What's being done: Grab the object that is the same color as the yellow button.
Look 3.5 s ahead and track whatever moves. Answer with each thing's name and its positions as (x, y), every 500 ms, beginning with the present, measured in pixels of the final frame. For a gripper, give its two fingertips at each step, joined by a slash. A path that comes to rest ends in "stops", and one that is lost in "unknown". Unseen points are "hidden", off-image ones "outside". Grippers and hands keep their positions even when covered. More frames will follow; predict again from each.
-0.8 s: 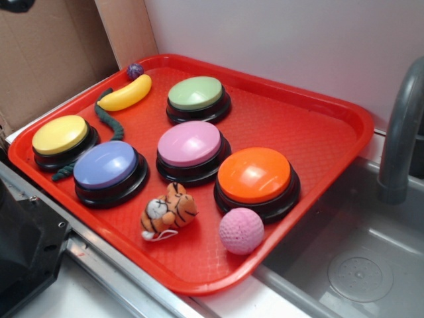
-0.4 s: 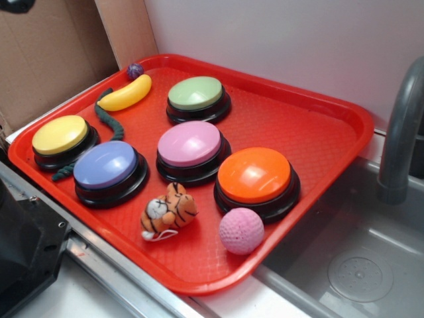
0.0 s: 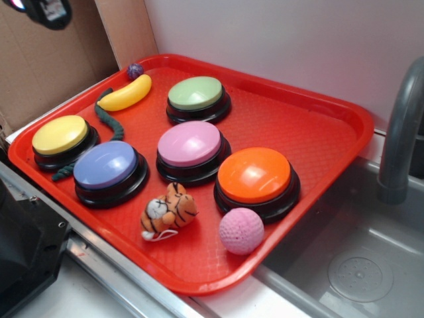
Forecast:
yellow toy banana: (127, 95) (127, 95) (127, 95) (127, 95) (127, 95) (126, 94) (117, 77) (101, 42)
robot's right gripper: (33, 15)/(62, 28) (76, 33)/(97, 49) (101, 67)/(115, 86) (116, 83)/(129, 103) (123, 95)/(136, 115) (129, 102)/(137, 115) (120, 89)/(133, 97) (104, 42)/(124, 47)

